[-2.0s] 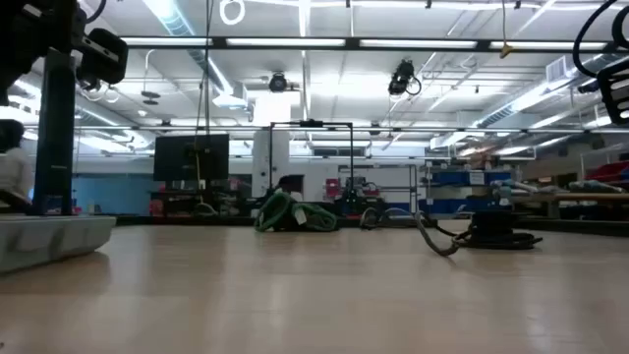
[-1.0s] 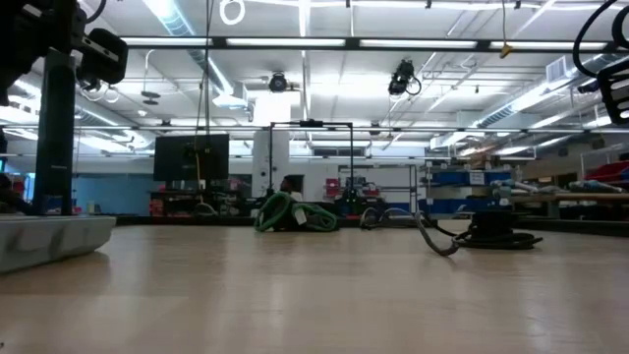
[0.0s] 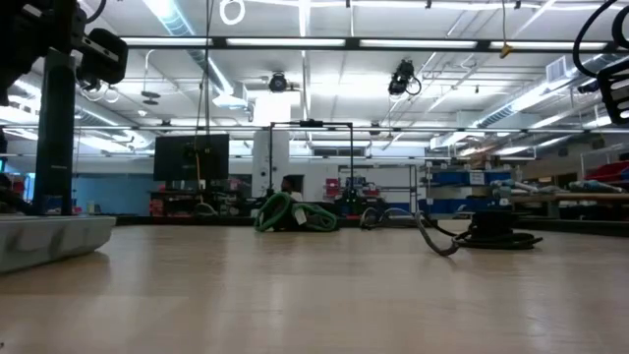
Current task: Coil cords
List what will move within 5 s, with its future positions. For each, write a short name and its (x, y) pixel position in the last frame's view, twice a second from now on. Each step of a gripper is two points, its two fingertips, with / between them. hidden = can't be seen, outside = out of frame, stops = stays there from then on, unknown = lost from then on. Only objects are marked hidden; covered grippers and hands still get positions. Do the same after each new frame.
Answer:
robot's left gripper: outside outside outside outside outside (159, 49)/(154, 39) (195, 49)/(194, 42) (249, 25)/(248, 17) (294, 63)/(293, 55) (327, 88)/(327, 81) (345, 147)/(345, 140)
robot's right gripper: outside outside outside outside outside (587, 21)/(567, 37) (505, 60)/(499, 70) (493, 52)/(487, 64) (529, 132)/(528, 142) (514, 166)/(515, 173) (529, 184)/(530, 192)

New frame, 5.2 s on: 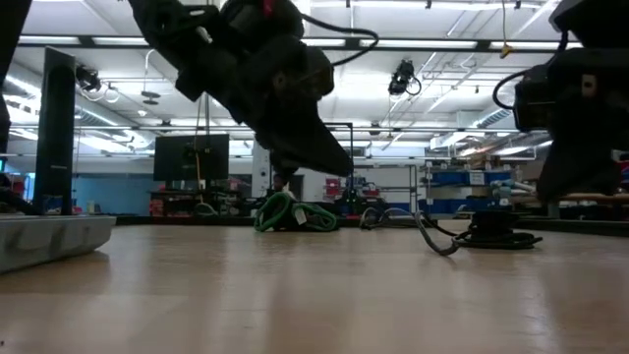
black spool: (492, 228) (492, 228) (467, 228) (443, 227) (434, 226) (430, 225) (429, 225) (429, 225) (428, 218) (434, 215) (437, 204)
black cord: (480, 237) (480, 237) (469, 237) (457, 237) (449, 237) (446, 236) (445, 237) (444, 237) (442, 229) (446, 224) (446, 209)
robot's left gripper: (348, 175)/(348, 169) (361, 186)/(361, 180) (359, 201)/(360, 196) (359, 203)/(361, 198) (376, 185)/(378, 183) (374, 201)/(375, 207) (391, 195)/(389, 212) (403, 200)/(400, 218) (415, 193)/(411, 211) (418, 202)/(418, 203) (411, 201)/(411, 201)
robot's right gripper: (541, 194)/(542, 201) (530, 200)/(532, 208) (501, 200)/(503, 209) (473, 208)/(475, 217) (473, 208)/(475, 217) (465, 203)/(467, 211) (469, 206)/(471, 215) (465, 203)/(467, 212) (463, 203)/(465, 212) (463, 203)/(465, 212) (462, 185)/(464, 194)

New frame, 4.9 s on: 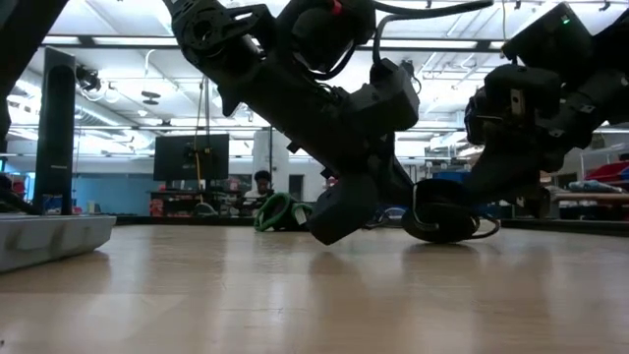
black spool: (439, 211) (427, 172) (425, 124) (427, 76) (435, 48) (422, 29) hidden hidden (366, 15) (364, 17) (363, 19)
black cord: (449, 217) (432, 177) (433, 129) (434, 80) (441, 52) (432, 35) hidden hidden (371, 23) stops
robot's left gripper: (413, 203)/(413, 203) (404, 159)/(404, 159) (402, 116)/(402, 116) (410, 73)/(410, 73) (409, 60)/(409, 60) (402, 21)/(402, 21) outside outside (348, 24)/(348, 23) (347, 30)/(347, 30) (346, 35)/(346, 35)
robot's right gripper: (464, 197)/(466, 206) (476, 147)/(475, 156) (483, 120)/(481, 125) (461, 71)/(460, 76) (463, 72)/(461, 75) (470, 38)/(464, 46) outside outside (378, 18)/(378, 27) (374, 24)/(373, 25) (367, 31)/(367, 32)

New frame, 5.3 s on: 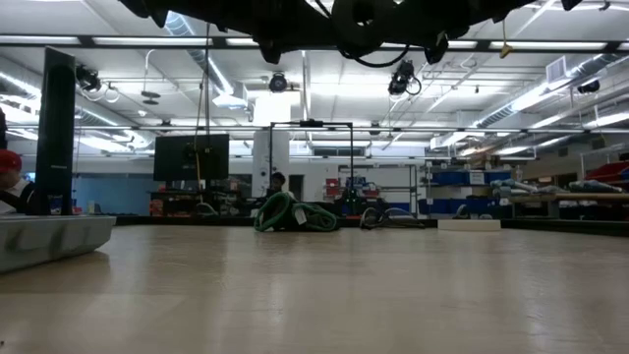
black spool: (362, 21) (384, 17) (388, 14) (383, 9) (376, 4) (363, 10) (362, 13) (361, 18) (363, 18) (360, 12) (358, 6)
black cord: (370, 29) (392, 20) (406, 33) (414, 67) (415, 94) (401, 101) (402, 102) (398, 103) (395, 103) (395, 98) (393, 94)
robot's left gripper: (342, 40)/(344, 38) (319, 51)/(321, 45) (326, 20)/(328, 9) (337, 19)/(339, 8) (340, 18)/(342, 8) (342, 10)/outside (333, 35)/(335, 26) (330, 36)/(331, 28) (337, 22)/(339, 13) (342, 6)/outside (343, 4)/outside
robot's right gripper: (368, 34)/(368, 34) (394, 31)/(394, 31) (419, 20)/(419, 20) (402, 17)/(402, 17) (393, 7)/(393, 7) (377, 14)/(377, 14) (380, 23)/(380, 23) (375, 26)/(375, 26) (379, 31)/(379, 31) (376, 16)/(376, 16) (373, 7)/(373, 7)

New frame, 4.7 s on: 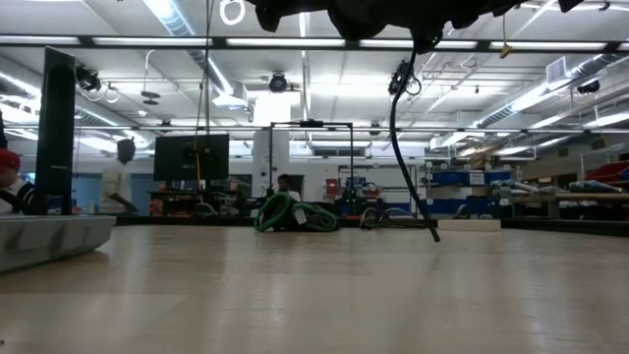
black spool: (359, 9) (358, 5) (363, 17) (338, 26) (340, 19) (342, 16) (348, 18) (351, 3) (336, 13) (313, 45) hidden
black cord: (395, 96) (392, 93) (395, 100) (376, 90) (372, 88) (368, 82) (340, 71) (361, 92) (402, 79) (385, 54) (414, 76)
robot's left gripper: (343, 5)/outside (347, 3)/outside (353, 10)/(353, 10) (327, 13)/(327, 13) (331, 2)/(331, 2) outside (339, 11)/(339, 11) outside (318, 2)/(318, 2) (306, 29)/(306, 29) (310, 9)/(310, 9)
robot's right gripper: (374, 9)/(374, 9) (373, 2)/(373, 2) (378, 8)/(374, 17) outside/(419, 6) (400, 32)/(397, 42) (383, 27)/(383, 28) outside (376, 68)/(376, 69) (424, 53)/(424, 53) outside outside

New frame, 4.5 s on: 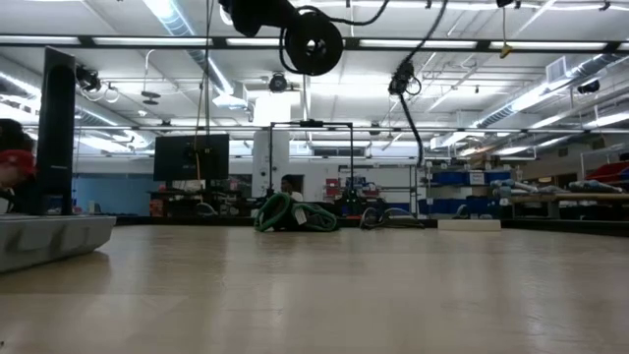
black spool: (313, 45) hidden hidden hidden (347, 2) hidden hidden hidden hidden hidden hidden
black cord: (385, 54) (414, 76) (441, 92) (458, 84) (462, 81) (444, 87) (440, 88) (438, 89) (436, 90) (422, 95) (424, 98)
robot's left gripper: (306, 29)/(306, 29) (310, 9)/(310, 9) outside outside outside outside outside outside outside outside outside
robot's right gripper: outside outside outside outside (389, 1)/(391, 13) outside/(389, 9) outside/(392, 17) outside outside outside (350, 46)/(350, 46)

